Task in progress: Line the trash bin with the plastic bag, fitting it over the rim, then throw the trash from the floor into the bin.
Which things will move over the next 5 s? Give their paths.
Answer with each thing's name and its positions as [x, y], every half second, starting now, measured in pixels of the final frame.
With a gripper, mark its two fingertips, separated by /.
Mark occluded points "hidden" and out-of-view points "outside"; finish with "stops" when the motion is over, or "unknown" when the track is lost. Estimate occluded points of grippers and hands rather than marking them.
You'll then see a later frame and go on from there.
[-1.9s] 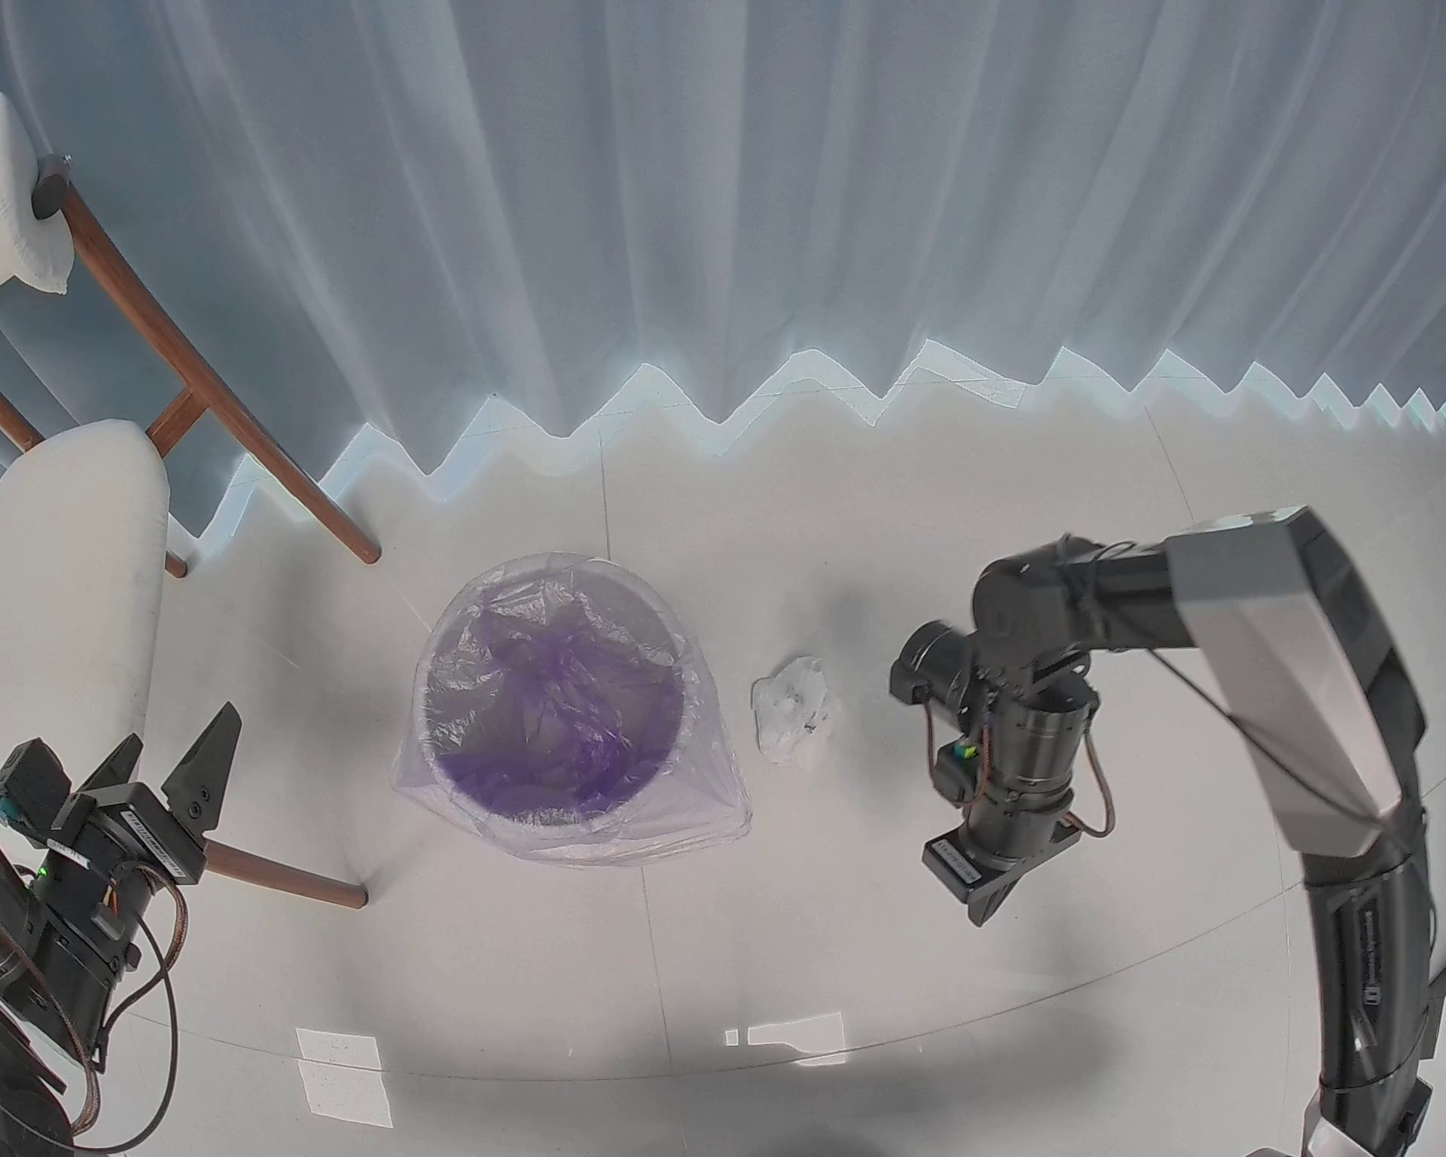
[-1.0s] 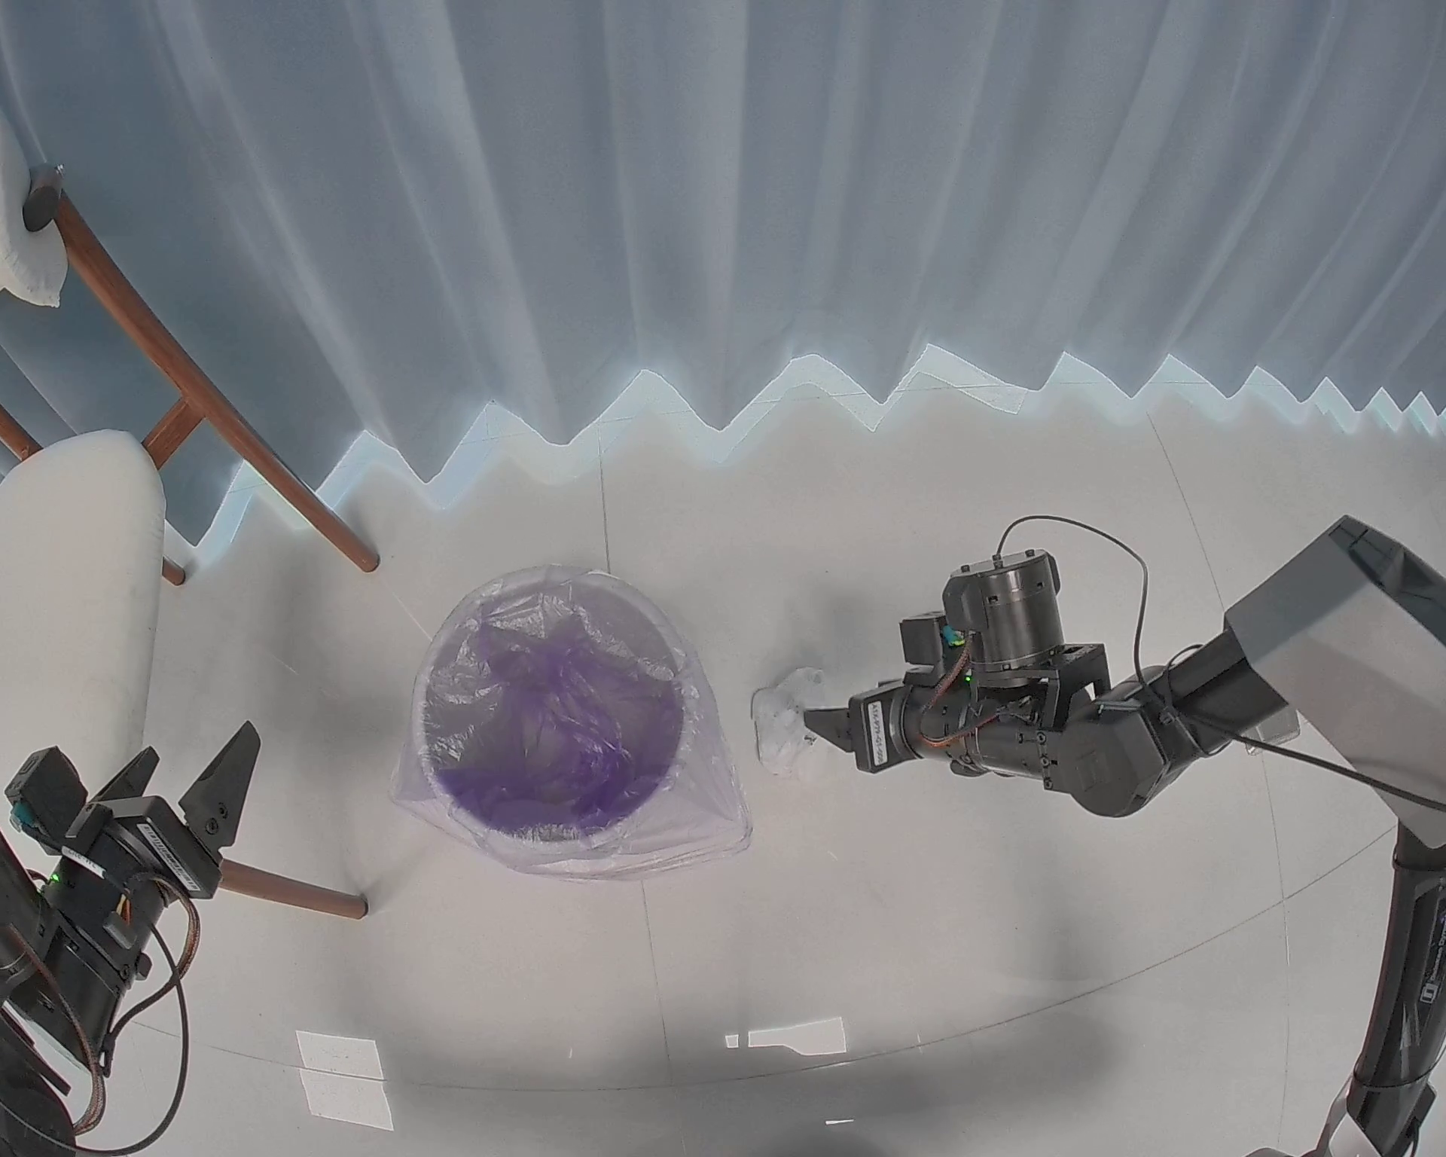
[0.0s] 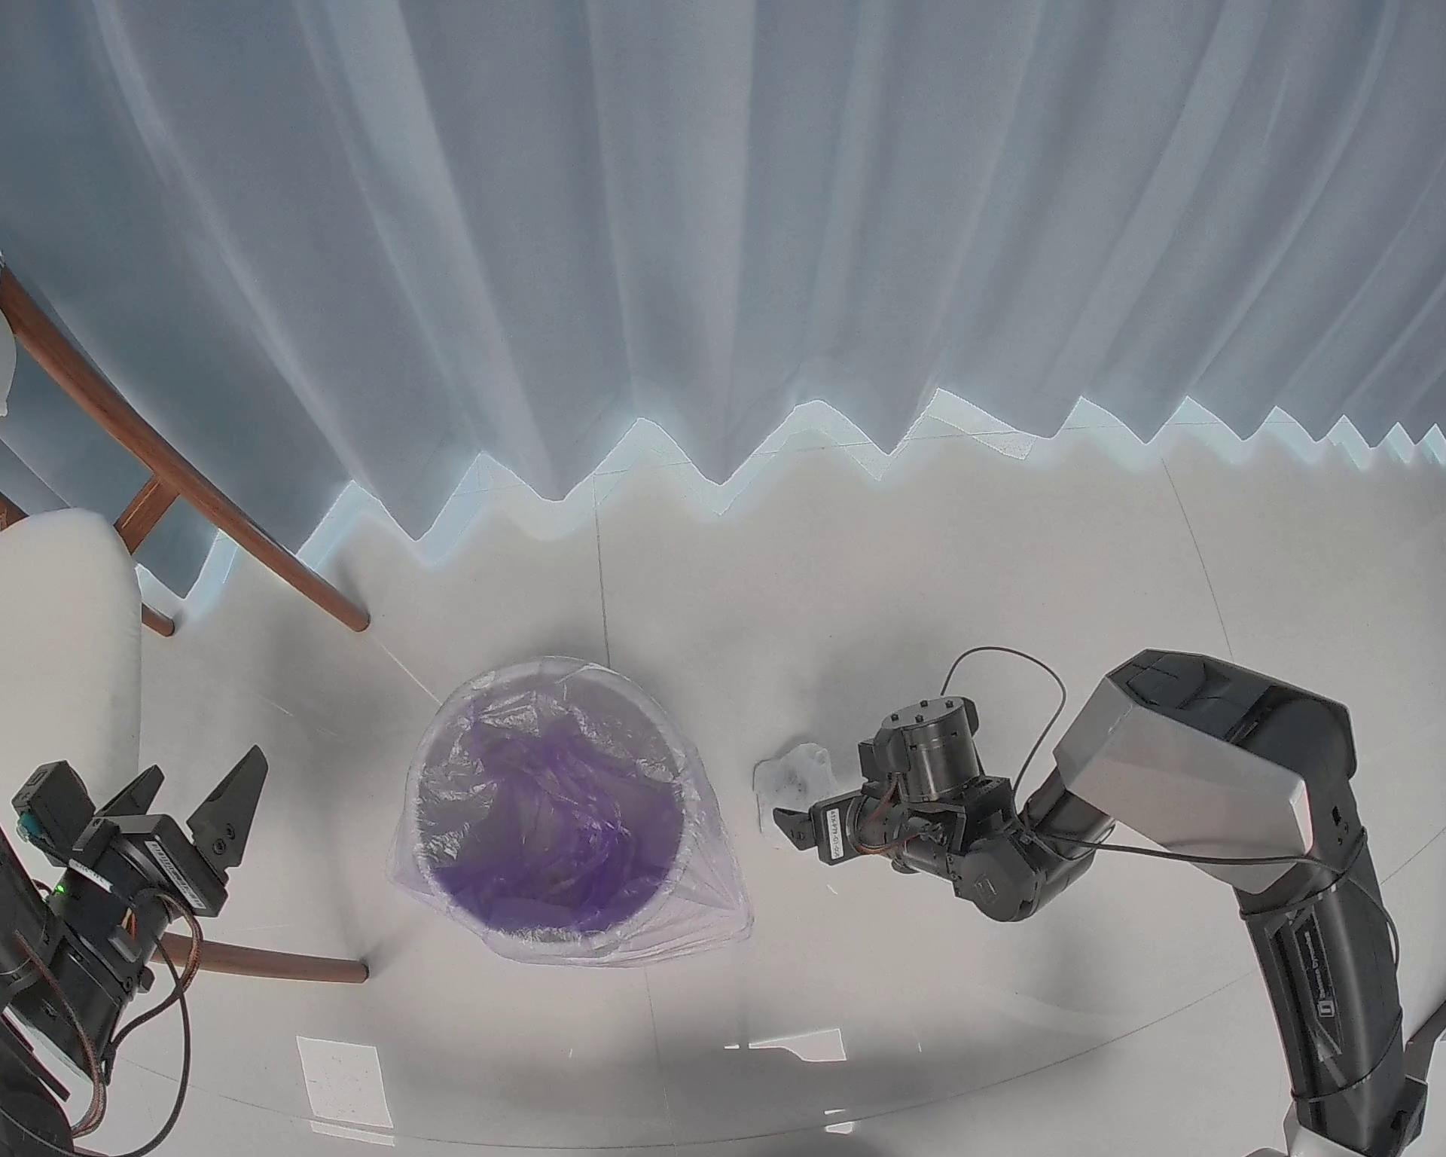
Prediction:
crumpled white paper: [795, 795] [795, 795] [789, 784] [783, 773] [841, 706] [854, 664] [713, 738] [623, 776] [586, 785] [554, 799] [564, 816]
robot's left gripper: [159, 773]/[255, 757] [157, 777]/[253, 762] [156, 781]/[253, 765] [154, 780]/[250, 764] [148, 776]/[244, 762] [137, 771]/[232, 755] [87, 766]/[173, 737] [48, 825]/[133, 812] [100, 982]/[212, 1045] [73, 976]/[184, 1037] [94, 984]/[210, 1061]
robot's right gripper: [780, 818]/[870, 790] [766, 812]/[854, 785] [774, 803]/[835, 785] [806, 785]/[813, 783] [879, 668]/[886, 668] [929, 648]/[937, 647] [783, 738]/[792, 734] [680, 775]/[689, 770] [637, 779]/[645, 774] [597, 797]/[605, 793] [597, 810]/[604, 806]

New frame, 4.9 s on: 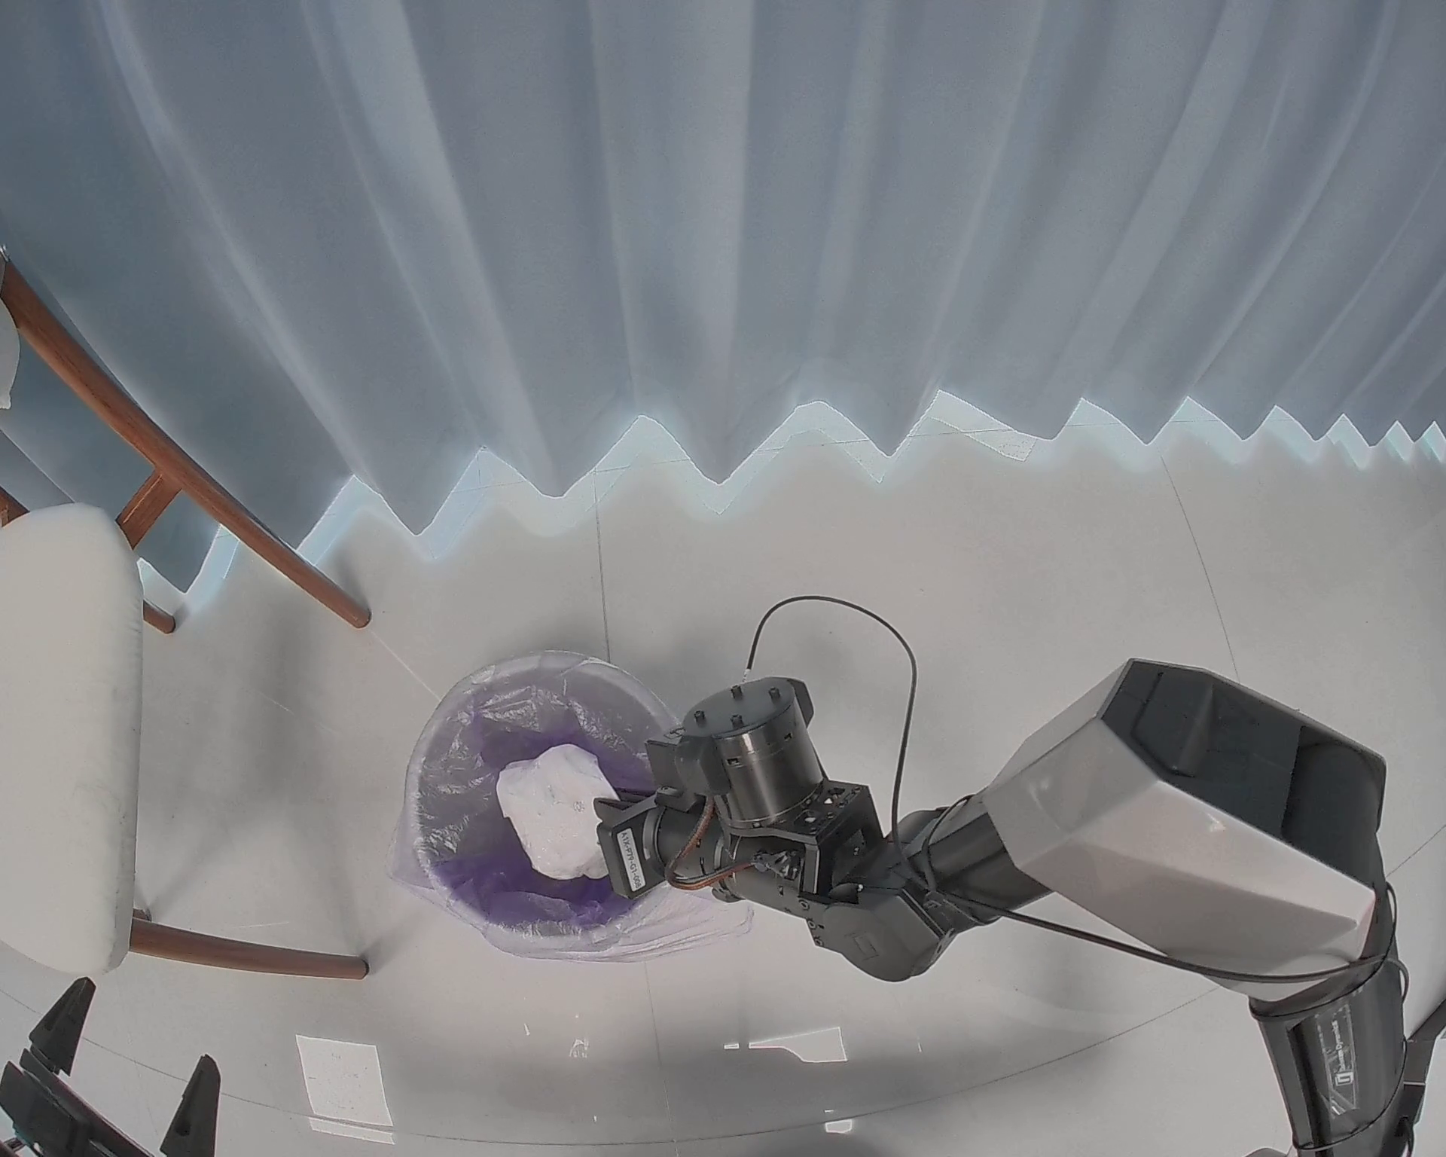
crumpled white paper: [558, 811] [590, 834] stops
robot's left gripper: [93, 983]/[209, 1060] [93, 983]/[209, 1060] [89, 979]/[204, 1055] [89, 979]/[205, 1056] [80, 975]/[192, 1044] [81, 973]/[195, 1047] [84, 972]/[199, 1051] [80, 972]/[193, 1044] stops
robot's right gripper: [601, 810]/[609, 806] [561, 831]/[638, 795] [538, 772]/[655, 729] [916, 622]/[1029, 610] [1285, 707]/[1357, 684] [1354, 945]/[1431, 871] [1356, 981]/[1428, 912] [1340, 998]/[1415, 927] stops

